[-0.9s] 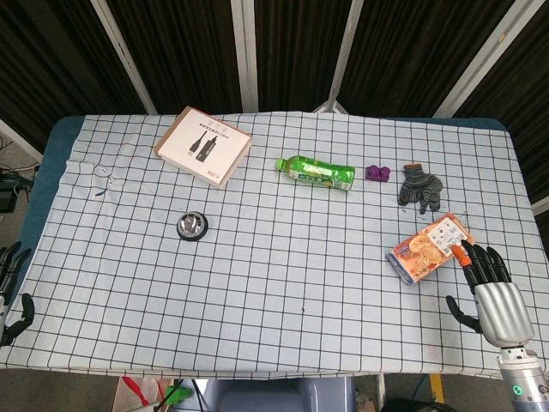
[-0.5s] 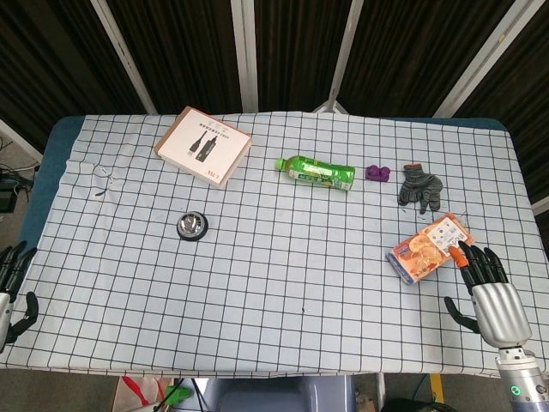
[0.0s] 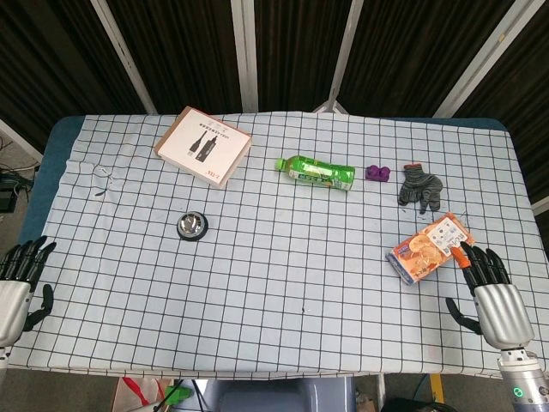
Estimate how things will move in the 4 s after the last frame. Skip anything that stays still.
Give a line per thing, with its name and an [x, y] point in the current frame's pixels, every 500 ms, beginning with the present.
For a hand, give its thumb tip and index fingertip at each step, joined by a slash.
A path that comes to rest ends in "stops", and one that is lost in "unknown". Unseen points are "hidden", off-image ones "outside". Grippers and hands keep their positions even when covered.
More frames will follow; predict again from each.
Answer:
left robot hand: [46, 285]/[56, 243] [89, 250]/[100, 213] [135, 227]/[147, 195] [170, 228]/[183, 199] [187, 235]/[200, 207] [192, 234]/[206, 205] [154, 247]/[168, 212] [73, 283]/[83, 240] [40, 301]/[47, 257]

